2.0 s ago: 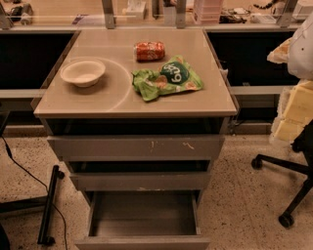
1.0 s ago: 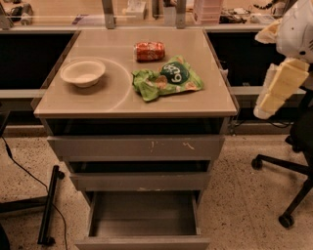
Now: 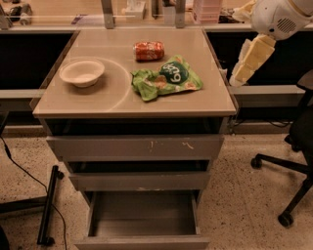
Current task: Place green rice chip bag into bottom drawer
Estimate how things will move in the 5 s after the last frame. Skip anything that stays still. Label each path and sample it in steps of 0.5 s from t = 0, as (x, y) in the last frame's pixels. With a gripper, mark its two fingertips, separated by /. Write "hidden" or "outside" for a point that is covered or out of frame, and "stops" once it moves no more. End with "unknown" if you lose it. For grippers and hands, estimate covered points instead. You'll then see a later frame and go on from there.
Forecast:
robot gripper with yellow fingers: (234, 84)/(233, 16) (217, 84)/(220, 19) (201, 84)/(206, 21) (185, 86)/(187, 30) (169, 88)/(168, 38) (164, 93)/(163, 48) (161, 97)/(158, 57) (159, 99)/(157, 62) (157, 96)/(156, 66) (155, 91)/(155, 69) (153, 85)/(155, 72)

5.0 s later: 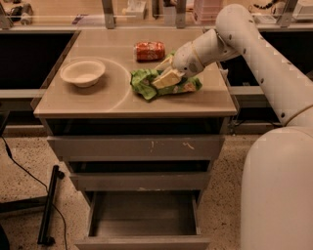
green rice chip bag: (166, 78) (166, 79) (174, 90) (181, 107) (178, 124) (170, 137) (159, 161) (155, 176) (151, 191) (153, 205) (154, 217)
robot gripper with yellow fingers: (153, 85)/(155, 72) (153, 86)/(155, 73) (160, 94)/(163, 81) (166, 106)/(170, 93) (164, 121)/(168, 108) (158, 135)/(162, 123) (150, 158)/(154, 147) (147, 171)/(152, 162) (145, 185)/(149, 176) (148, 198)/(153, 190) (150, 210)/(155, 204)

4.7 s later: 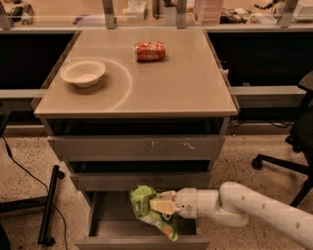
green rice chip bag: (154, 211) (153, 220) (152, 224) (153, 224) (158, 219) (163, 214) (164, 214) (165, 217) (168, 220) (170, 221) (171, 223)
robot gripper with yellow fingers: (150, 204)/(154, 197) (151, 214)/(155, 208) (150, 219)/(155, 213) (151, 219)/(155, 213) (154, 214)/(159, 208) (157, 209)/(162, 203) (158, 209)/(163, 203) (158, 212)/(163, 206) (161, 215)/(166, 208) (162, 216)/(167, 209) (163, 217)/(168, 211)

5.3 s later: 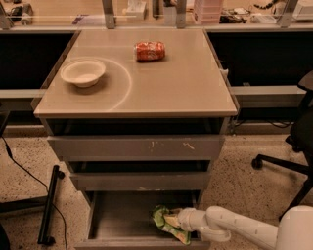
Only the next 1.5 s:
robot gripper with yellow fingers: (164, 217)/(168, 212) (164, 217)/(168, 212) (160, 222)/(172, 208) (156, 228)/(176, 205)

